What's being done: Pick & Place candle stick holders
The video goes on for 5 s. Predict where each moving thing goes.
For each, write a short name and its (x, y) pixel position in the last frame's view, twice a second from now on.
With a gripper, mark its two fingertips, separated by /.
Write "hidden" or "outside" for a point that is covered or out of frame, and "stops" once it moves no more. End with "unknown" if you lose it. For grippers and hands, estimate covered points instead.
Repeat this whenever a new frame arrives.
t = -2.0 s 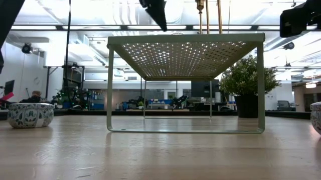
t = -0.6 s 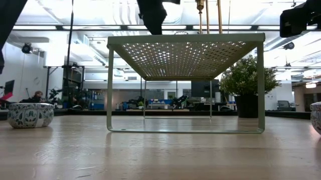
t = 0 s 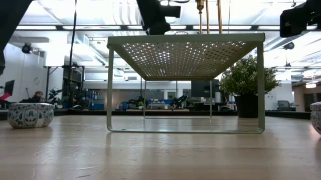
robot's left gripper: (160, 45)/(161, 45) (167, 44)/(167, 44) (165, 44)/(165, 45) (156, 21)/(156, 21) outside outside (94, 3)/(93, 3) (75, 8)/(75, 7) (68, 17)/(67, 17) (66, 28)/(65, 28) (66, 28)/(65, 28)

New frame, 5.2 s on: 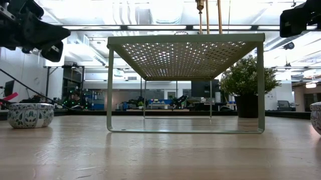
robot's right gripper: (309, 2)/(286, 12) (309, 2)/(286, 12) (309, 2)/(286, 11) outside/(276, 1) outside/(273, 8) (288, 6)/(277, 16) outside outside outside outside outside

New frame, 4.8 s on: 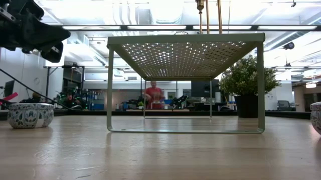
pink ribbed glass candlestick holder: hidden hidden hidden hidden hidden (170, 45) (172, 76) (173, 97) (175, 100) stops
robot's right gripper: outside outside outside outside outside (192, 7)/(190, 7) (191, 47)/(188, 46) (187, 65)/(182, 64) (186, 59)/(174, 56) outside outside

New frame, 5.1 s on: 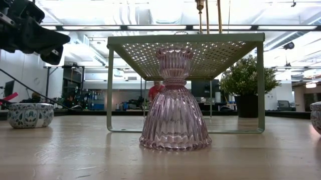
robot's left gripper: (65, 35)/(65, 34) (66, 31)/(65, 31) outside outside outside outside outside (179, 11)/(166, 10) (174, 35)/(160, 38) (173, 43)/(167, 45) (172, 37)/(170, 38)
robot's right gripper: outside outside outside outside (285, 10)/(285, 10) (295, 5)/(295, 5) (299, 15)/(299, 15) (296, 16)/(296, 17) stops

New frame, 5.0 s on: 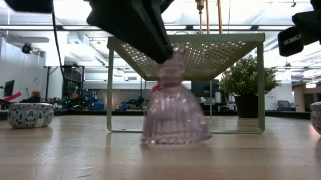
pink ribbed glass candlestick holder: (175, 98) (184, 65) hidden (186, 5) (186, 20) (181, 28) (181, 29) (180, 30) (178, 31) (178, 32) (176, 35)
robot's left gripper: (172, 37)/(170, 38) outside outside outside outside (175, 4)/(175, 5) (176, 5)/(176, 5) (173, 8)/(173, 8) (174, 7)/(174, 7) (175, 6)/(174, 7) outside/(169, 0)

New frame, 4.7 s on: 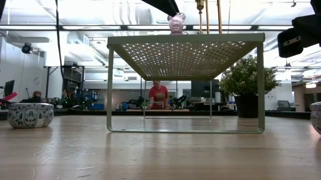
pink ribbed glass candlestick holder: (177, 33) (176, 37) (177, 36) (179, 36) (186, 35) stops
floral patterned ceramic candle holder: (31, 116) (31, 116) (31, 116) (31, 116) (31, 116) (31, 116) (31, 116) (31, 116) (32, 116) (39, 116) (48, 116)
robot's left gripper: (177, 4)/(175, 6) outside (159, 25)/(158, 27) (168, 24)/(168, 26) (176, 17)/(176, 18) (148, 18)/(146, 17) (85, 19)/(73, 13) (43, 68)/(20, 62) (31, 93)/(10, 89) (37, 101)/(19, 97) (43, 98)/(30, 95)

